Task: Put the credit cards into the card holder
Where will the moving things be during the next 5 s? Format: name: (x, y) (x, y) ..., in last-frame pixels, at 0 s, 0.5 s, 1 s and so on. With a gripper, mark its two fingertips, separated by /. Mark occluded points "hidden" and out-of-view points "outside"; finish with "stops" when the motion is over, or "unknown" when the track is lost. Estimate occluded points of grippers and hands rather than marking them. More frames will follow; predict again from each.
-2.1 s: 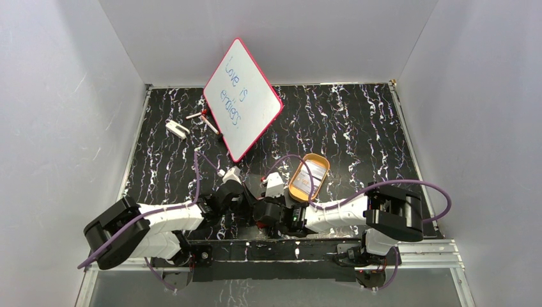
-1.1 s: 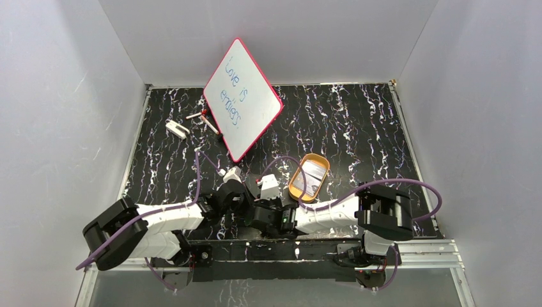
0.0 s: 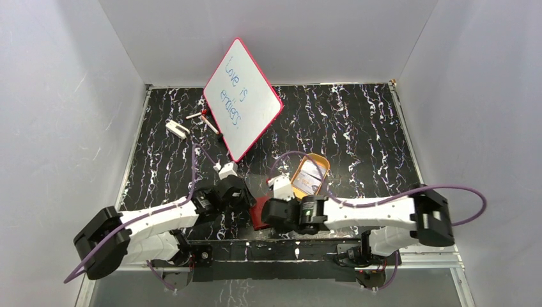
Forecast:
robot's left gripper: (250, 202)/(255, 200) (239, 206)/(249, 203) (241, 212)/(245, 210) (242, 211)/(246, 209) (243, 211)/(246, 210) (243, 212)/(246, 210) (244, 211)/(247, 210) (246, 213)/(249, 212) stops
robot's right gripper: (277, 223)/(289, 218) (270, 212)/(279, 207) (265, 209)/(274, 204) (270, 208)/(275, 205) (270, 206)/(275, 203) (269, 205)/(273, 202) (271, 203)/(271, 203) (264, 203)/(264, 203) (264, 206)/(264, 206) stops

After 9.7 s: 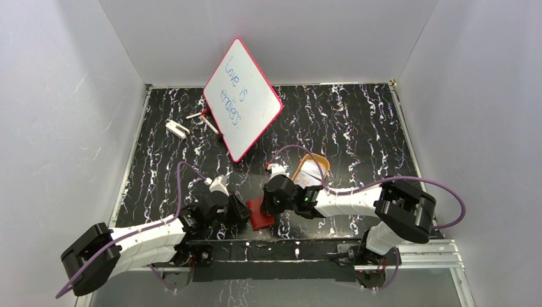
robot's right gripper: (261, 208)/(261, 208) (264, 211)/(264, 211) (265, 207)/(265, 207) (263, 204)/(263, 204) (261, 208)/(270, 205) stops

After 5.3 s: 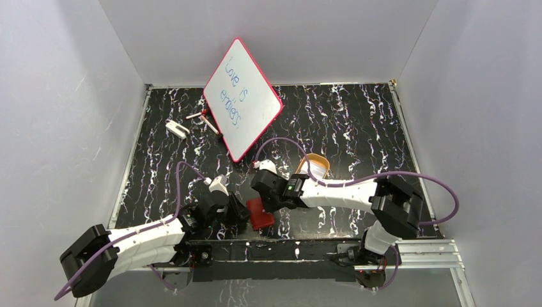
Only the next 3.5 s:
robot's right gripper: (267, 207)/(267, 207) (264, 206)/(264, 206) (264, 207)/(264, 207) (264, 208)/(264, 208) (263, 209)/(263, 209) (263, 209)/(263, 209) (258, 211)/(258, 211) (254, 212)/(261, 209)

